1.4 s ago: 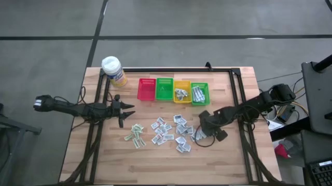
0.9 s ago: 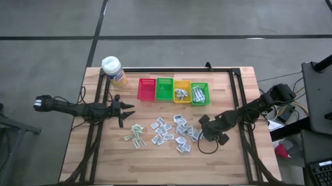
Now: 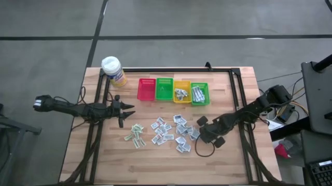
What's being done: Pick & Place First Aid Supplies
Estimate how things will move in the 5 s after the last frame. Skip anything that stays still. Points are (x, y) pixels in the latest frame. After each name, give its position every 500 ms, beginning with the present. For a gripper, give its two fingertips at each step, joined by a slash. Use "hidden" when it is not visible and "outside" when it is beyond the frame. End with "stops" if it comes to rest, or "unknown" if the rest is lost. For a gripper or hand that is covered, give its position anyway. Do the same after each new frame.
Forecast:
blue and white packet: (198, 136) (198, 135) (198, 135) (198, 134) (188, 119) (178, 104) (168, 89) (175, 85) (183, 81) hidden hidden
robot's right gripper: (204, 135)/(202, 132) (203, 133)/(203, 133) (207, 134)/(207, 134) (208, 139)/(208, 139) (194, 133)/(194, 133) (177, 123)/(177, 123) (168, 92)/(168, 92) (177, 80)/(177, 80) (182, 82)/(182, 82) (181, 86)/(181, 86) (179, 91)/(179, 91)

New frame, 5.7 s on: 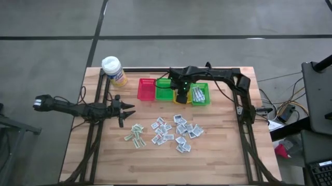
robot's right gripper: (180, 95)/(180, 95) (180, 94)/(180, 93) (183, 97)/(184, 92) (183, 107)/(183, 102) (184, 122)/(184, 117) (181, 127)/(182, 122) (179, 129)/(180, 125) (185, 131)/(186, 126) (182, 130)/(183, 127) (184, 130)/(185, 127) (185, 129)/(185, 128)

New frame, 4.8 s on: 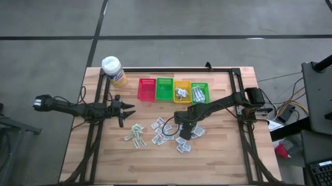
blue and white packet: hidden hidden (185, 117) (184, 102) (185, 84) (182, 82) (179, 87) (179, 89) hidden hidden hidden
robot's right gripper: (185, 129)/(185, 128) (187, 128)/(187, 128) (186, 121)/(186, 121) (185, 105)/(185, 105) (187, 82)/(187, 82) (184, 80)/(184, 80) (179, 91)/(179, 91) (181, 88)/(181, 88) (181, 90)/(181, 90) stops

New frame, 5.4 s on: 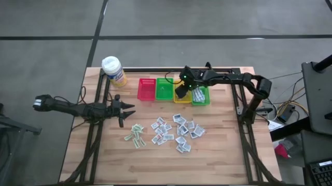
robot's right gripper: (180, 89)/(182, 87) (175, 99)/(176, 96) (186, 123)/(187, 119) (184, 129)/(184, 125) (181, 125)/(181, 121) (179, 117)/(180, 113) (176, 117)/(176, 113) (176, 117)/(176, 114) (175, 115)/(175, 115) (172, 111)/(172, 111) (171, 103)/(171, 103)

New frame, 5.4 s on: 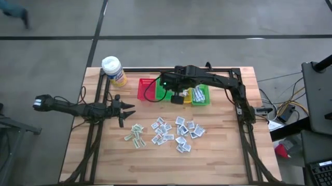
robot's right gripper: (176, 87)/(176, 87) (184, 78)/(184, 78) (184, 87)/(184, 87) (182, 88)/(182, 88) (181, 87)/(181, 87) (181, 89)/(182, 87) (183, 92)/(184, 88) (179, 108)/(179, 104) (181, 121)/(180, 117) (181, 123)/(180, 119) (180, 120)/(180, 116)

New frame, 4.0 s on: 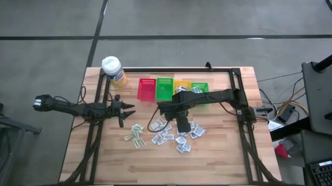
robot's right gripper: (181, 121)/(180, 117) (181, 123)/(180, 119) (180, 120)/(180, 116) (179, 119)/(179, 116) (179, 118)/(179, 117) (178, 116)/(178, 116) (175, 110)/(175, 110) (173, 111)/(173, 111) (175, 116)/(175, 116) (176, 82)/(176, 82) (181, 74)/(181, 74)

